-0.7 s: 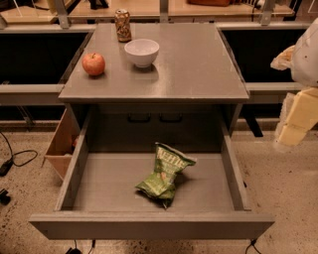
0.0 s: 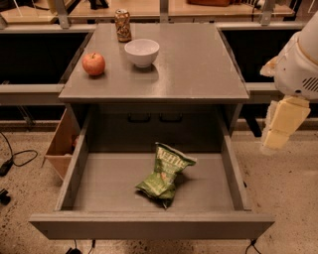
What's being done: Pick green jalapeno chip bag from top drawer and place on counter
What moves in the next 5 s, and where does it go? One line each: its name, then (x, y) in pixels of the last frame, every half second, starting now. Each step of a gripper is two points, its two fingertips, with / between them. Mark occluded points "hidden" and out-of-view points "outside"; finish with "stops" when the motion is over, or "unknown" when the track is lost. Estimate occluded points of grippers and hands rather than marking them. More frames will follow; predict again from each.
green jalapeno chip bag: (165, 174) (165, 174) (165, 174) (165, 174) (165, 174) (165, 174) (165, 174) (163, 175) (164, 169) (172, 152) (190, 117)
robot gripper: (267, 151)/(262, 72) (240, 162)/(236, 93) (218, 172)/(210, 109) (215, 172)/(207, 109) (204, 179)/(193, 119) (189, 188)/(174, 131) (174, 192)/(158, 138) (166, 189)/(155, 154) (164, 179)/(159, 157) (169, 160)/(165, 144) (184, 126)/(181, 109)

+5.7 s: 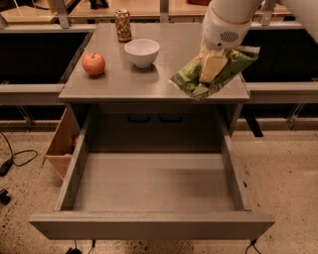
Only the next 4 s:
green jalapeno chip bag: (214, 71) (222, 53) (218, 52) (203, 49) (195, 51) (193, 51) (194, 51) (196, 67) (197, 72)
robot gripper: (204, 81)/(202, 63) (211, 62)/(209, 45) (206, 61)/(205, 44) (194, 56)/(193, 41) (187, 58)/(186, 43) (186, 57)/(185, 43) (186, 57)/(185, 42) (187, 69)/(188, 32) (187, 73)/(189, 29)

